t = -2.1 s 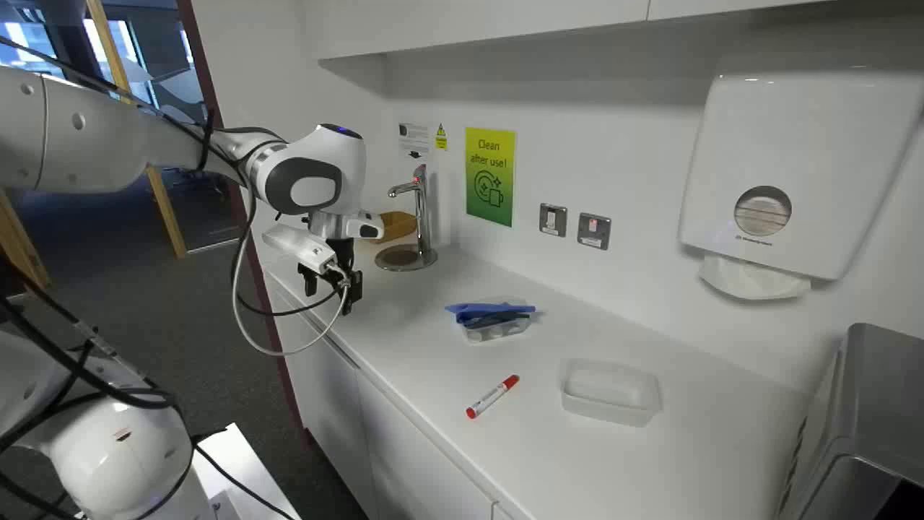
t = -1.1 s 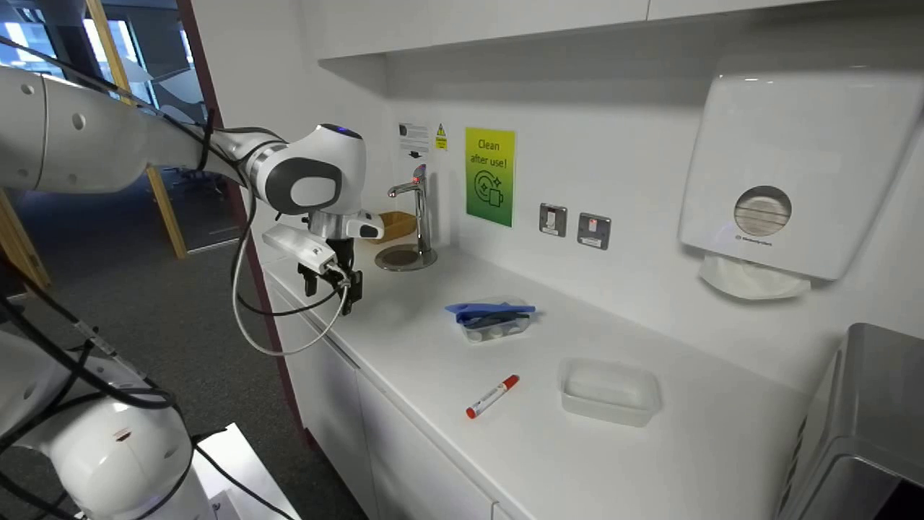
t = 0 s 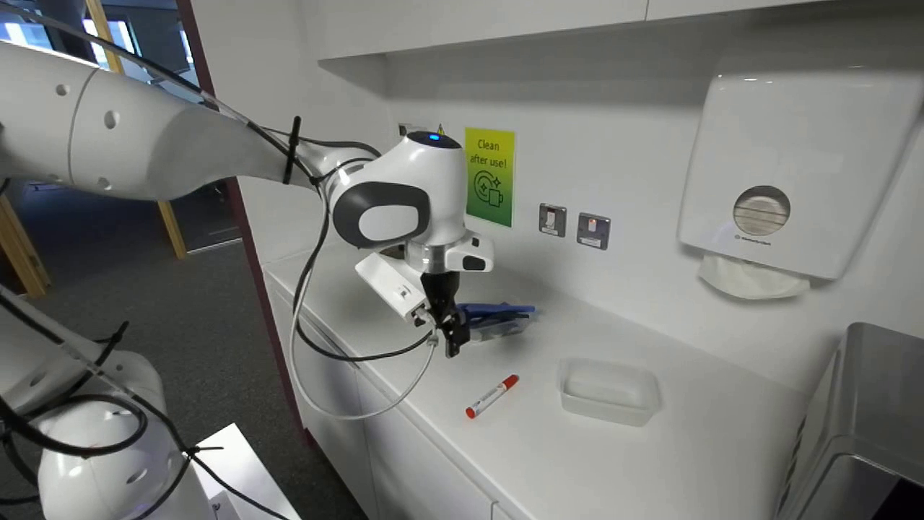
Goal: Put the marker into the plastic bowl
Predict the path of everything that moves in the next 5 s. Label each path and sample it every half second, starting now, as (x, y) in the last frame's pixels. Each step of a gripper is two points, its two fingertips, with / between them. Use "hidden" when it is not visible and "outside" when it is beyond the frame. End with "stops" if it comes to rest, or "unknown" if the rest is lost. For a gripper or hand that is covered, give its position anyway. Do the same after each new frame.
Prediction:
gripper: (452, 355)/(422, 327) (472, 358)/(440, 333) (468, 362)/(438, 336) (472, 382)/(446, 352) (482, 392)/(457, 363) (493, 404)/(466, 375) (503, 412)/(473, 385) (505, 412)/(471, 387) stops

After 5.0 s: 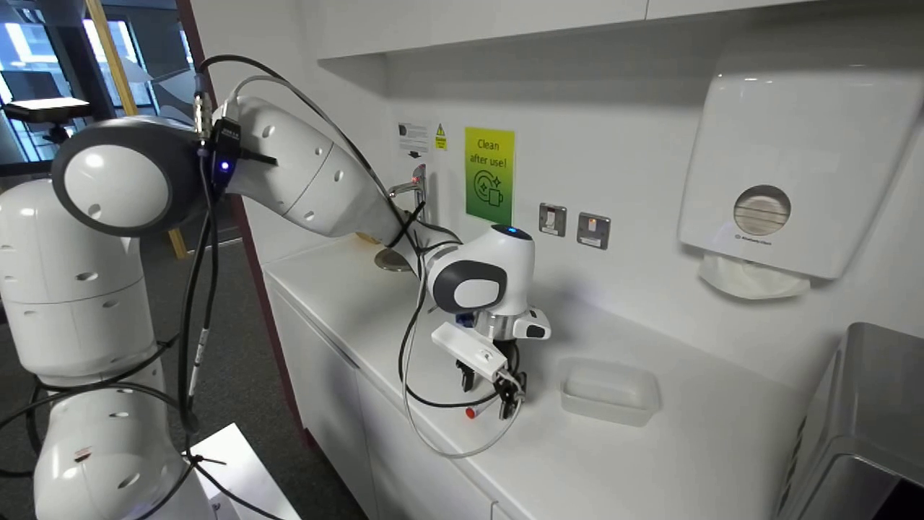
white marker with red cap: (492, 396) (494, 396) (497, 399) (521, 378) (535, 343) (552, 330) (574, 333) (596, 336) (599, 335) (603, 341) (603, 348)
gripper: (503, 416)/(469, 392) (498, 418)/(471, 398) (491, 414)/(483, 408) (518, 395)/(510, 389) (524, 357)/(518, 350) (540, 326)/(536, 317) (567, 331)/(565, 322) (583, 342)/(582, 333) (579, 342)/(578, 333) (584, 348)/(583, 339) (584, 355)/(583, 346)

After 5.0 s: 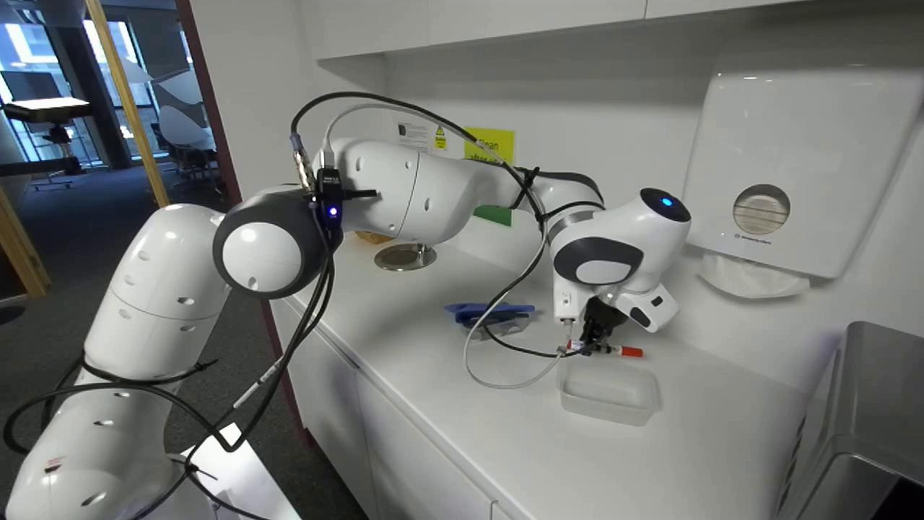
white marker with red cap: (603, 348) (602, 363) (601, 373) (599, 374) (595, 370) (599, 376) (602, 392) stops
gripper: (584, 355)/(583, 346) (585, 368)/(584, 360) (583, 382)/(582, 373) (581, 378)/(580, 369) (578, 376)/(577, 368) (581, 381)/(580, 373) (586, 393)/(584, 376) (583, 372)/(575, 337) (523, 339)/(504, 312) (472, 339)/(442, 320) (448, 340)/(412, 327)

